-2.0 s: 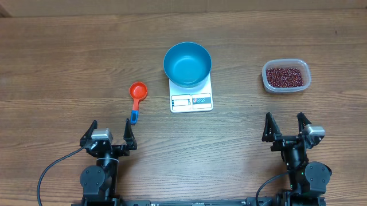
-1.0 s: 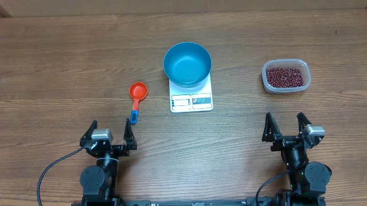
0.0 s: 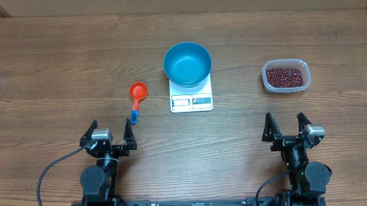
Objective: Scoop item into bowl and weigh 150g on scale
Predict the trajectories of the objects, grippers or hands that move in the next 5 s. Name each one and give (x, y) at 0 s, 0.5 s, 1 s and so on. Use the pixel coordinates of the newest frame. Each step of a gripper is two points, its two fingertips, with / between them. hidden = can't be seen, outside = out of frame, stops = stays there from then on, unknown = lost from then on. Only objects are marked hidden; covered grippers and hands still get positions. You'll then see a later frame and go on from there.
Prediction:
robot's left gripper: (97, 121)/(128, 120) (97, 121)/(128, 120) (97, 121)/(128, 120) (97, 121)/(128, 120) (97, 121)/(128, 120) (104, 121)/(133, 122) (102, 132)/(133, 134) (99, 131)/(131, 133) (99, 124)/(131, 124) (97, 120)/(130, 121) (98, 120)/(130, 120)

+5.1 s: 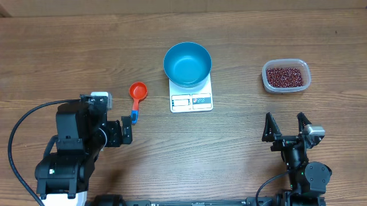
robot's left gripper: (98, 119)/(130, 119) (98, 120)/(130, 120) (96, 116)/(129, 116) (95, 110)/(128, 110) (95, 107)/(128, 107) stops

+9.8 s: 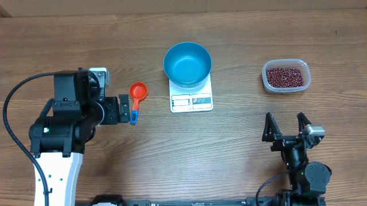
robot's left gripper: (95, 103)/(128, 102) (95, 104)/(128, 103) (95, 104)/(128, 103) (99, 100)/(131, 100) (104, 90)/(132, 92) (110, 88)/(136, 90) (113, 91)/(138, 92) (113, 89)/(138, 90) (113, 88)/(138, 90) (114, 91)/(139, 93) (115, 93)/(139, 94)

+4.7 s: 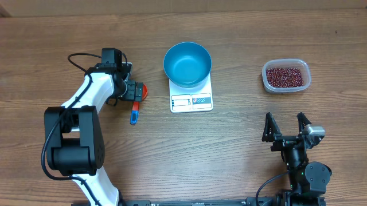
red measuring scoop with blue handle tip: (137, 100) (135, 102) (133, 105) (131, 105) (127, 85) (134, 89) (135, 91) (136, 97) (145, 103) (151, 103) (151, 102)
robot's left gripper: (115, 93)/(139, 95) (120, 93)/(135, 94) (127, 94)/(127, 94) (125, 97)/(125, 97) (116, 80)/(116, 80) (122, 90)/(122, 90) (123, 93)/(123, 92) (123, 98)/(123, 98) (136, 104)/(136, 104) stops
robot's right gripper: (269, 114)/(299, 113) (269, 114)/(299, 113) (269, 114)/(299, 113) (269, 114)/(299, 113) (269, 114)/(299, 113) (269, 114)/(299, 113) (269, 114)/(299, 113) (269, 114)/(299, 113) (272, 113)/(301, 114) (279, 113)/(309, 115) (262, 132)/(288, 132)

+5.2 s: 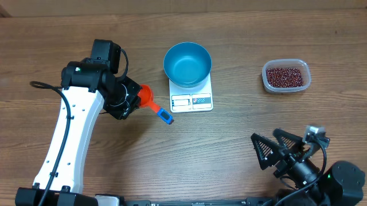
red measuring scoop with blue handle tip: (151, 102) (158, 102) (169, 102) (181, 102) (184, 100) (186, 101) (192, 104) (198, 104) (204, 105) stops
robot's left gripper: (139, 105)/(139, 105) (146, 107)/(146, 107) (156, 110)/(156, 110) (169, 110)/(169, 110) (170, 107)/(170, 107) (170, 107)/(170, 107) (178, 112)/(178, 112) (189, 113)/(189, 113) stops
robot's right gripper: (251, 135)/(273, 129) (253, 129)/(264, 131) (256, 126)/(262, 133) (250, 133)/(257, 140) (245, 123)/(252, 131) (229, 114)/(234, 117) (216, 115)/(222, 115) (216, 110)/(222, 114) (213, 110)/(219, 113) stops

